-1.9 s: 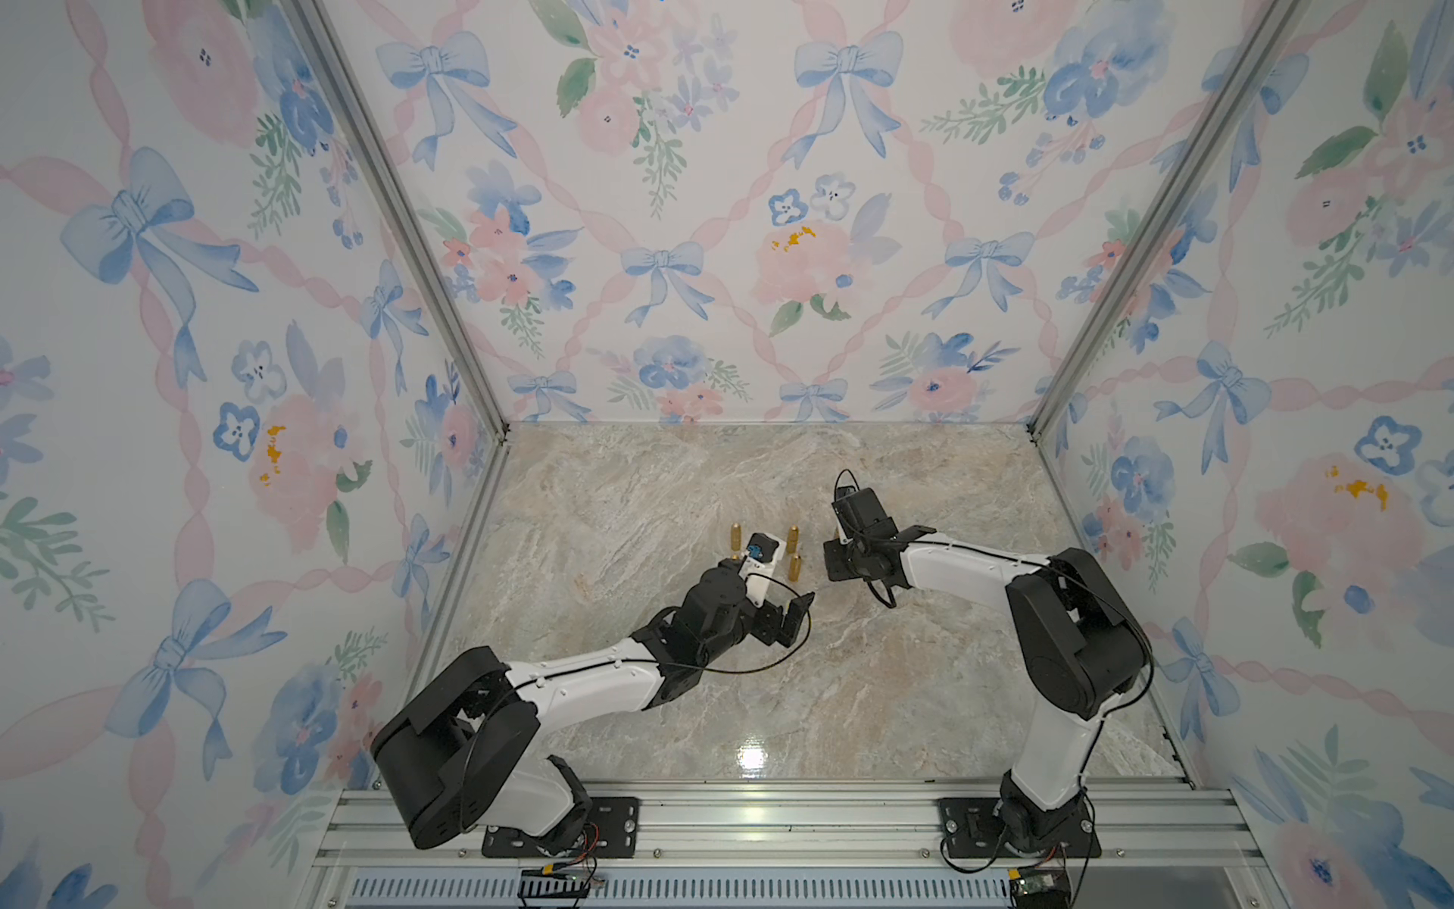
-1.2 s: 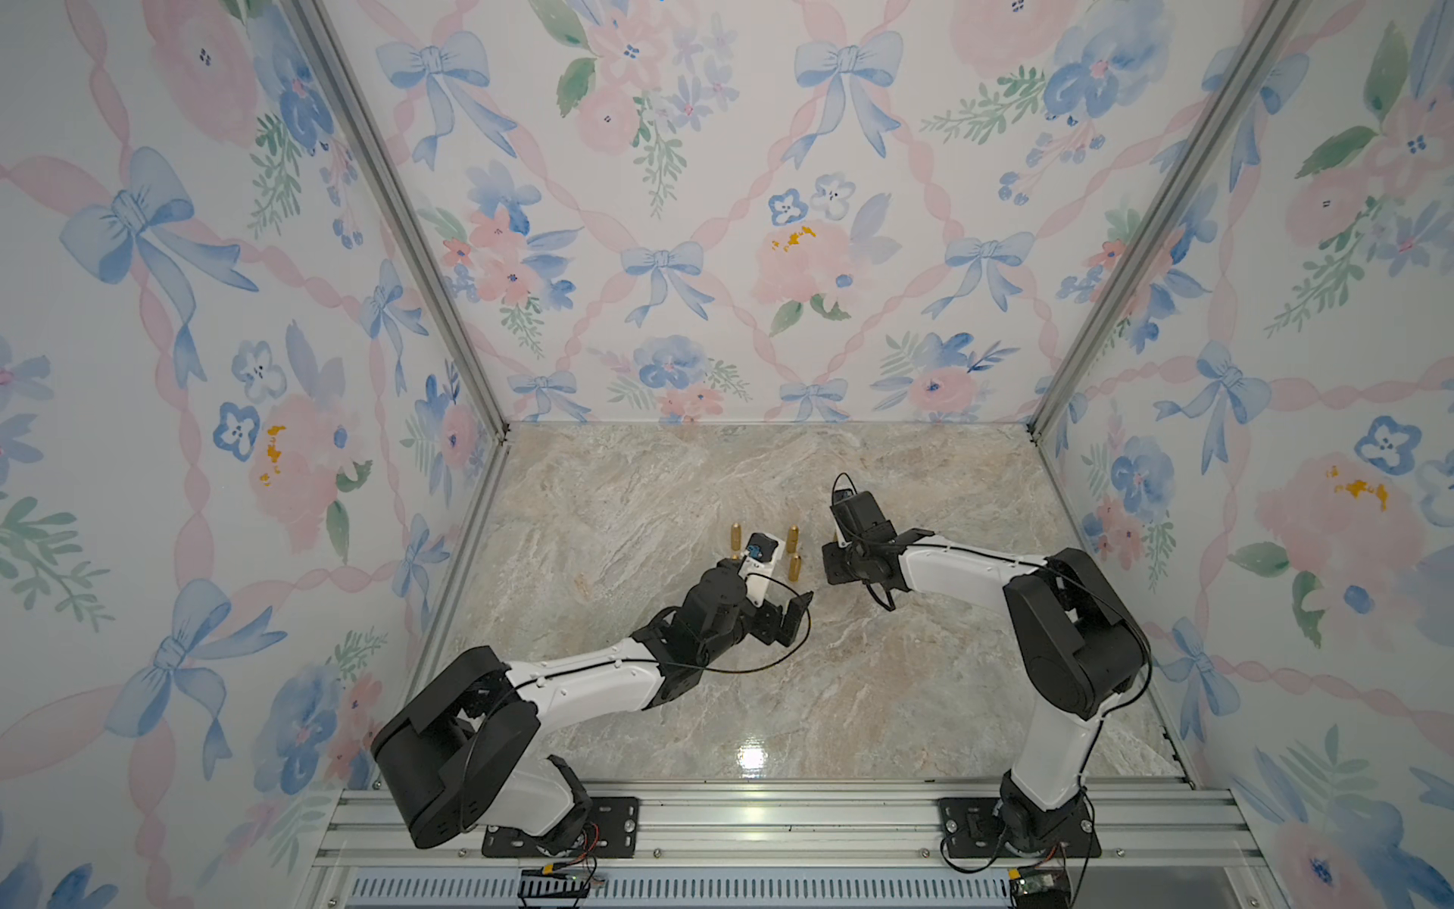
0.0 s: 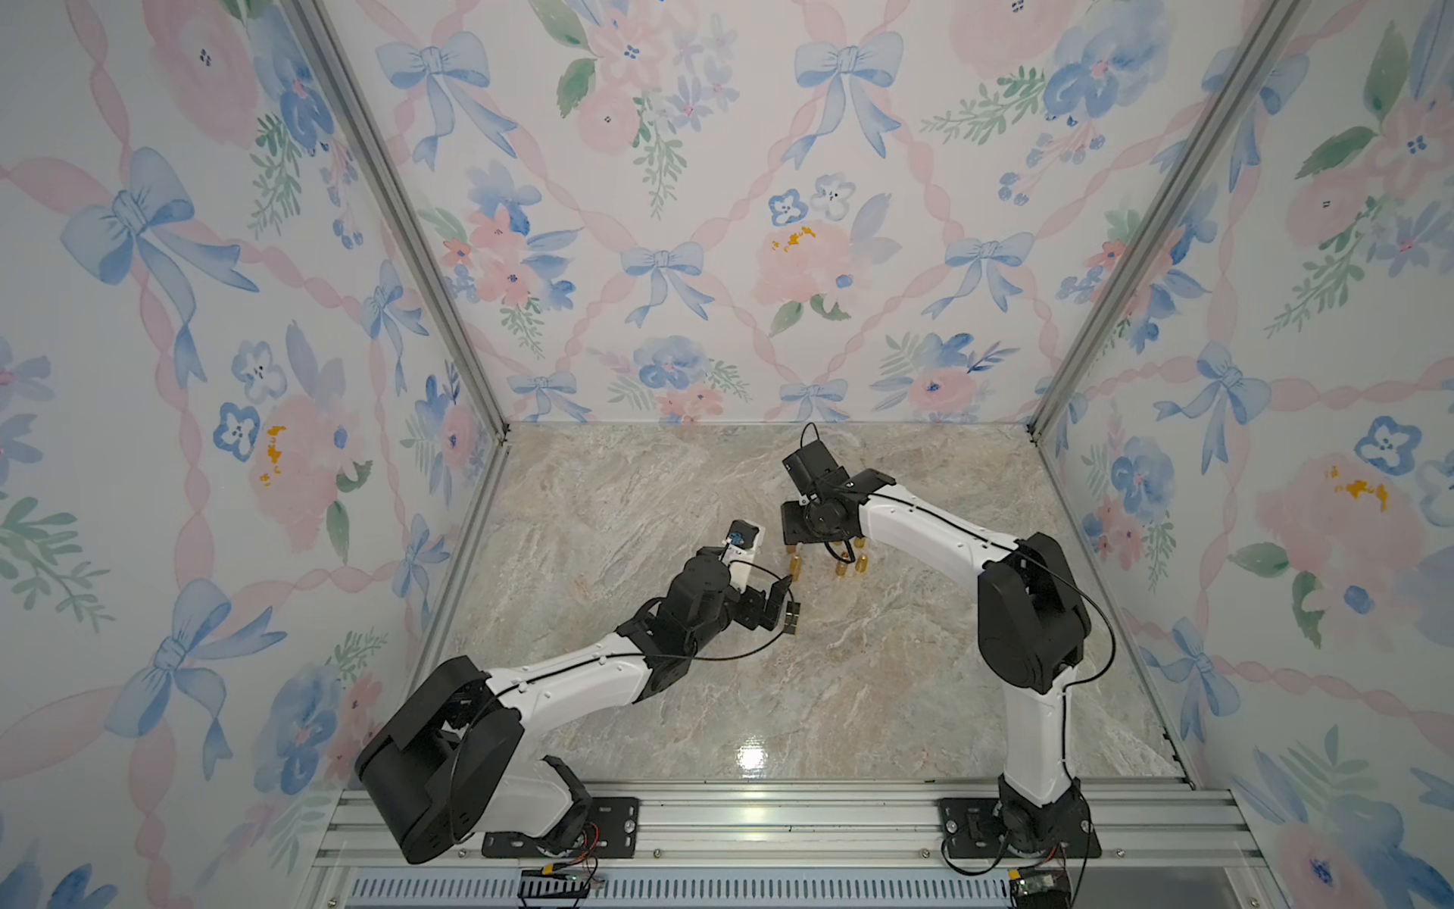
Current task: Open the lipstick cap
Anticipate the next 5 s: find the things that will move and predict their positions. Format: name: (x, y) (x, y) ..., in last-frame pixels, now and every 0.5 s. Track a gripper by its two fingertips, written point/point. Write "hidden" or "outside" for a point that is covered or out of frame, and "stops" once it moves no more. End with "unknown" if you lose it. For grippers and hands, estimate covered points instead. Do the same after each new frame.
robot's left gripper: (739, 551)/(790, 578) (733, 548)/(785, 573) (732, 547)/(784, 572) (732, 547)/(784, 572) (737, 547)/(787, 576) (776, 570)/(805, 600) (805, 590)/(819, 609) stops
robot's right gripper: (785, 528)/(813, 526) (780, 533)/(799, 531) (783, 538)/(794, 537) (783, 534)/(792, 533) (799, 519)/(810, 518) (814, 555)/(824, 554) (812, 580)/(822, 580) (811, 582)/(821, 582) (813, 574)/(829, 575) stops

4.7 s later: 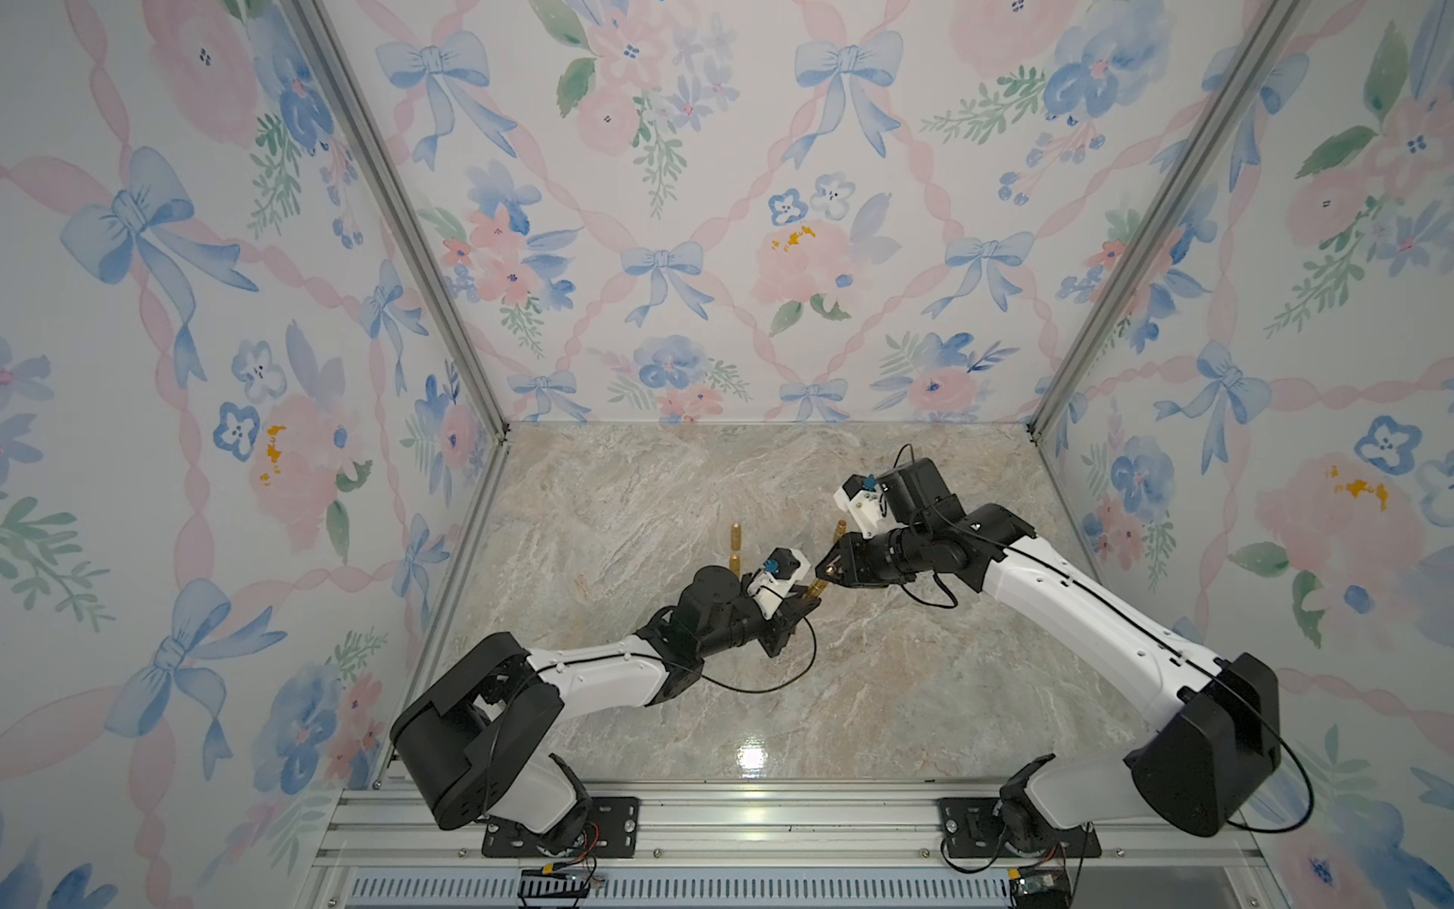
gold lipstick cap A: (827, 577) (829, 576) (832, 575) hidden hidden hidden hidden hidden hidden hidden (868, 598)
robot's right gripper: (818, 572)/(829, 572) (818, 572)/(827, 572) (837, 559)/(845, 560) (867, 578)/(875, 578) (872, 594)/(880, 594) (864, 590)/(872, 590) (861, 592)/(873, 592) (860, 586)/(887, 586) (835, 578)/(863, 579) (810, 579)/(827, 581) (809, 578)/(817, 579)

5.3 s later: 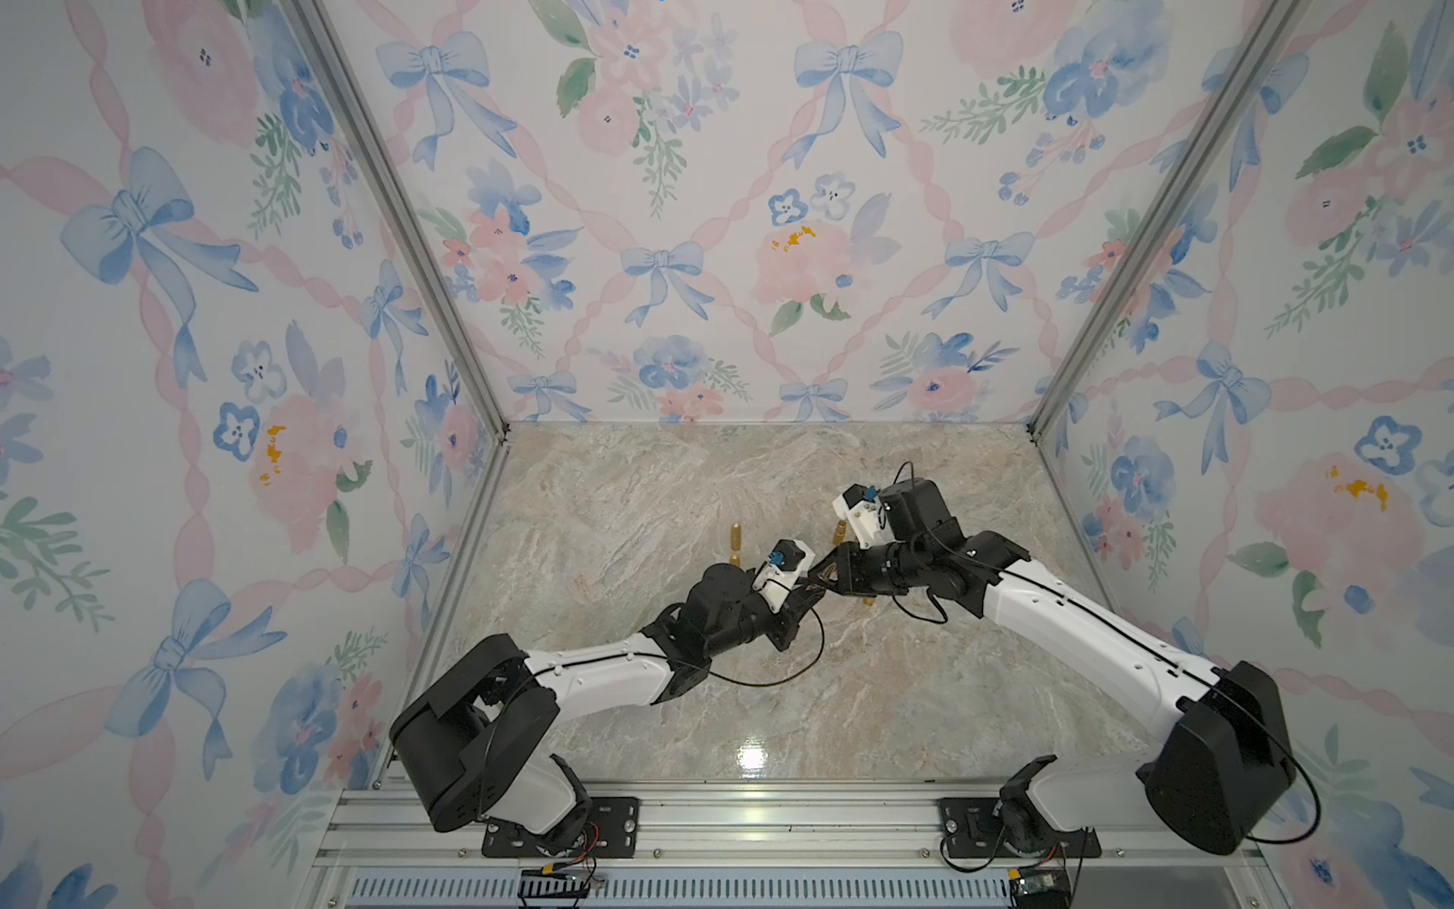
robot's left gripper: (814, 584)/(823, 592) (794, 572)/(825, 603) (766, 573)/(812, 610) (767, 582)/(812, 618) (766, 582)/(812, 617) (764, 580)/(811, 616) (763, 575)/(811, 609) (746, 562)/(796, 592) (728, 558)/(780, 583) stops
robot's right gripper: (811, 575)/(818, 576) (829, 562)/(837, 562) (838, 579)/(847, 578) (841, 594)/(850, 592) (839, 594)/(848, 593) (836, 594)/(848, 592) (834, 583)/(856, 579) (809, 549)/(839, 545) (786, 563)/(813, 560) (783, 569)/(801, 567) (784, 566)/(794, 564)

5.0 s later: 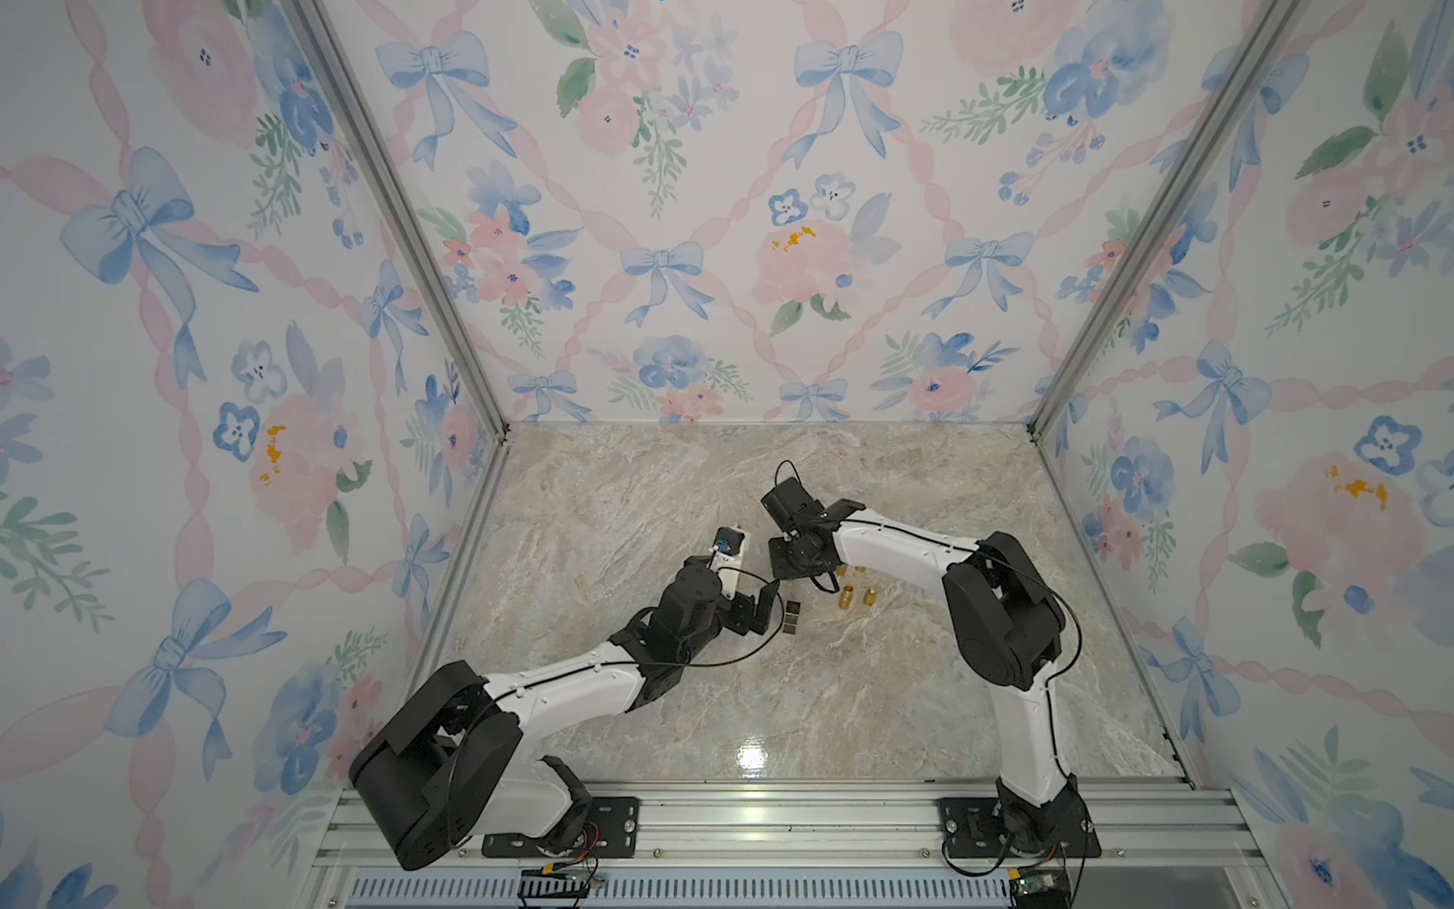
gold lipstick cap B: hidden hidden hidden hidden hidden hidden (818, 582) (818, 582) (833, 571) (852, 559) hidden
robot's left gripper: (725, 559)/(777, 582) (728, 559)/(779, 584) (754, 569)/(796, 601) (790, 593)/(810, 619) (805, 596)/(815, 609) (808, 597)/(815, 605) (806, 600)/(812, 609) (804, 599)/(811, 607) (809, 600)/(816, 609) (798, 613)/(805, 622) (804, 618)/(811, 627)
robot's right gripper: (784, 566)/(794, 564) (792, 561)/(801, 560) (807, 562)/(817, 561) (804, 580)/(814, 580) (801, 590)/(810, 591) (801, 580)/(816, 582) (809, 573)/(823, 574) (812, 578)/(820, 579) (821, 578)/(829, 579) (854, 567)/(863, 568) (884, 622)/(894, 623)

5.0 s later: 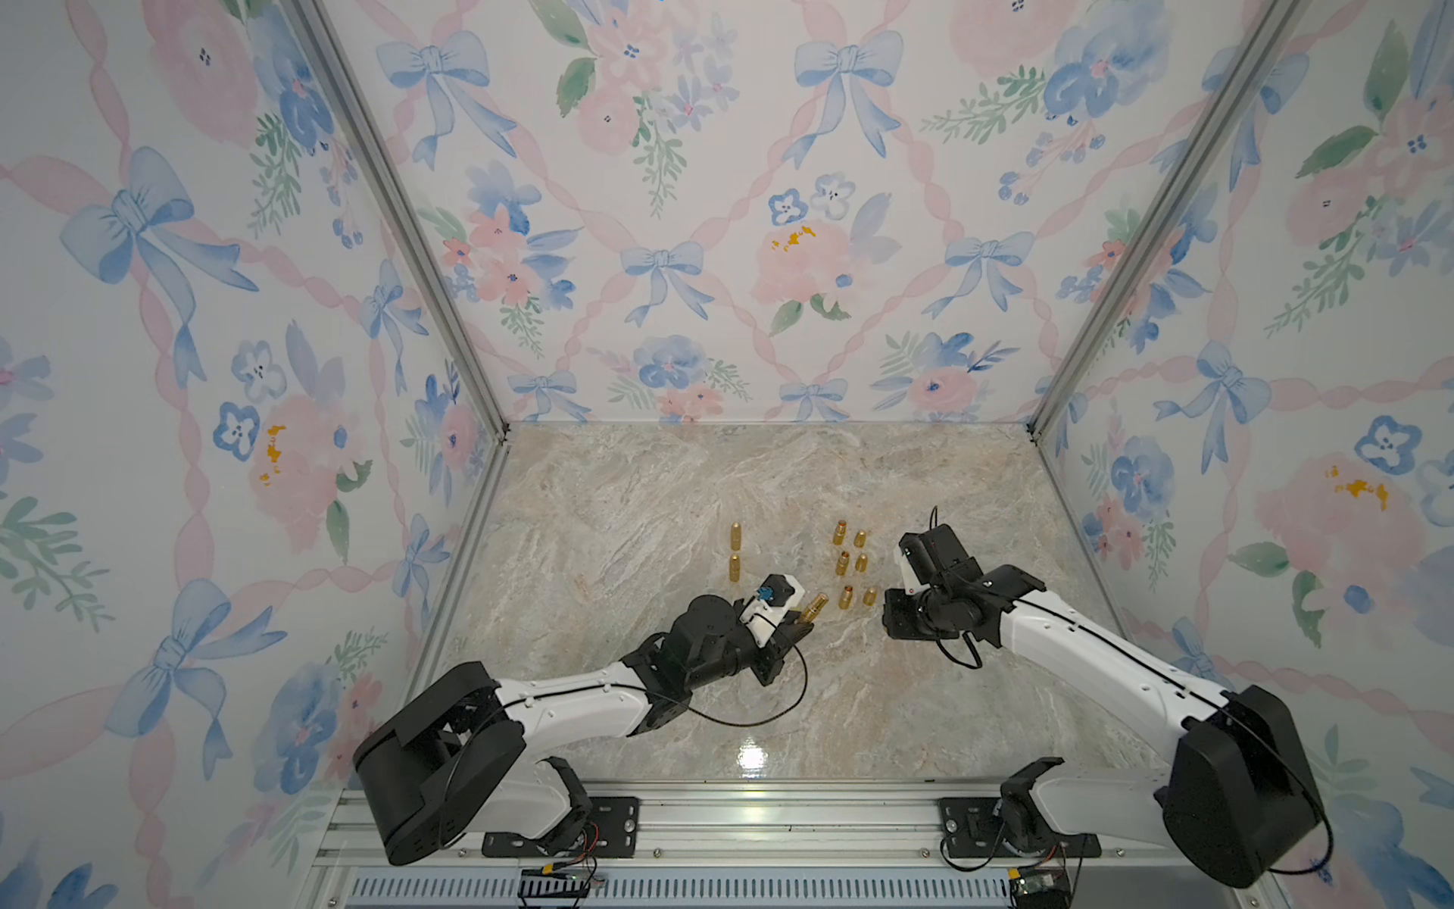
gold lipstick base B: (811, 611) (811, 611) (811, 611) (812, 611) (813, 611) (825, 614) (827, 614) (827, 614) (828, 614) (839, 614) (850, 629)
robot's left gripper: (804, 618)/(811, 627) (803, 617)/(810, 626) (803, 617)/(810, 625) (803, 617)/(810, 625) (805, 617)/(812, 626) (820, 618)/(827, 627) (824, 618)/(831, 628) (823, 616)/(830, 626) (823, 615)/(830, 624) (812, 600)/(837, 633) (796, 603)/(834, 652)
robot's right gripper: (884, 621)/(894, 621) (870, 625)/(880, 625) (867, 627)/(877, 627) (863, 629)/(887, 628) (867, 607)/(902, 608) (841, 607)/(867, 613) (823, 598)/(838, 604) (816, 606)/(825, 610) (819, 604)/(826, 607) (842, 596)/(850, 597) (843, 624)/(853, 623)

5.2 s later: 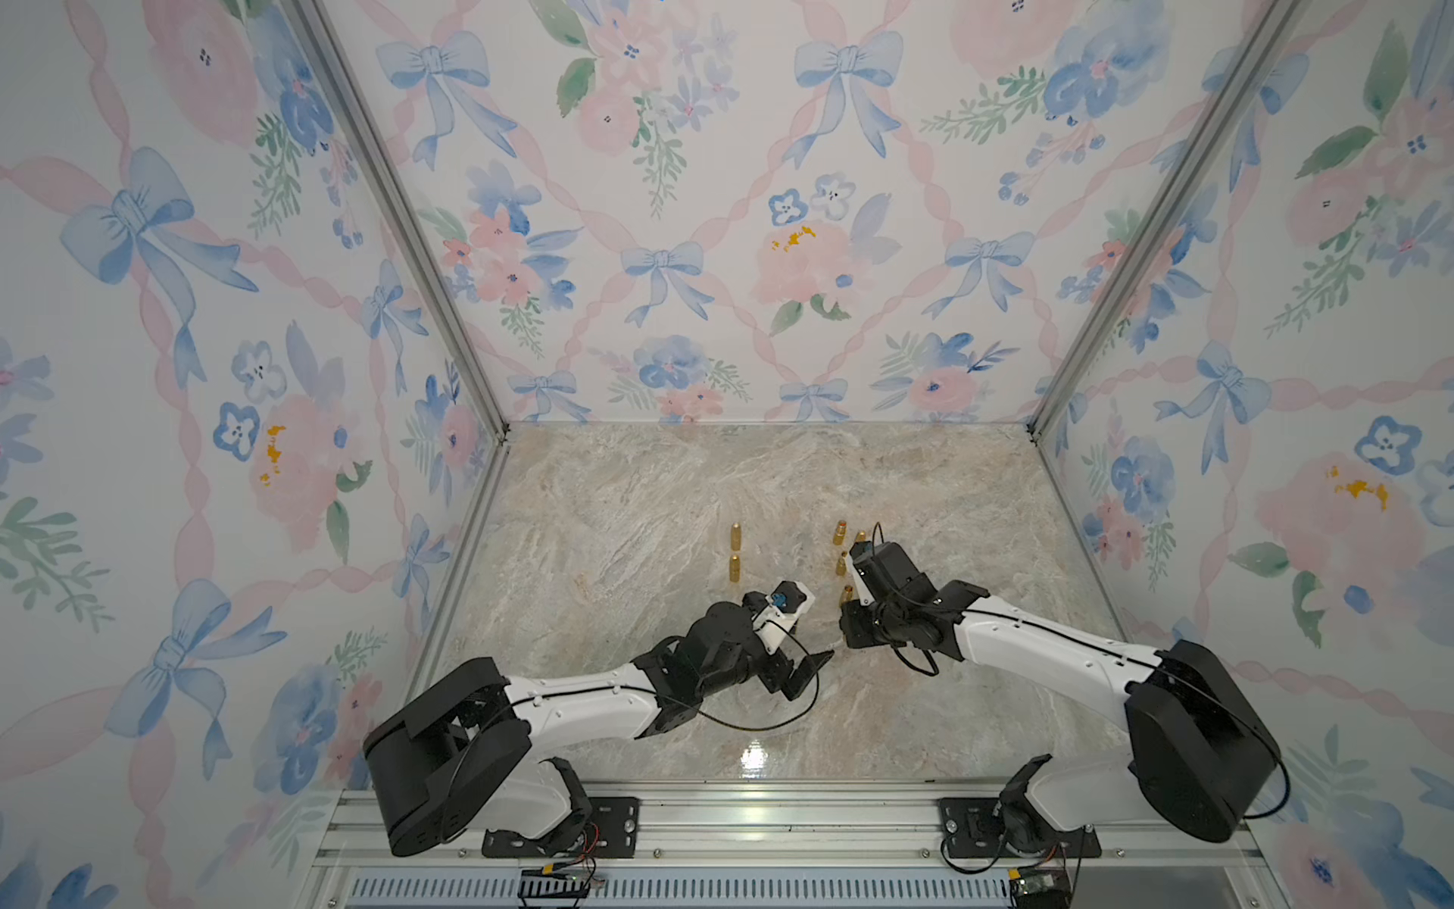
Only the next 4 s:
robot's left gripper: (791, 606)/(831, 654) (787, 605)/(828, 652) (786, 604)/(827, 651) (784, 602)/(825, 648) (750, 576)/(800, 612) (690, 562)/(746, 580) (662, 568)/(719, 575) stops
robot's right gripper: (841, 625)/(851, 623) (839, 619)/(849, 617) (840, 623)/(851, 621) (834, 623)/(857, 616) (818, 575)/(852, 568) (753, 567)/(786, 559) (721, 564)/(747, 558) (720, 564)/(737, 559) (726, 563)/(735, 560)

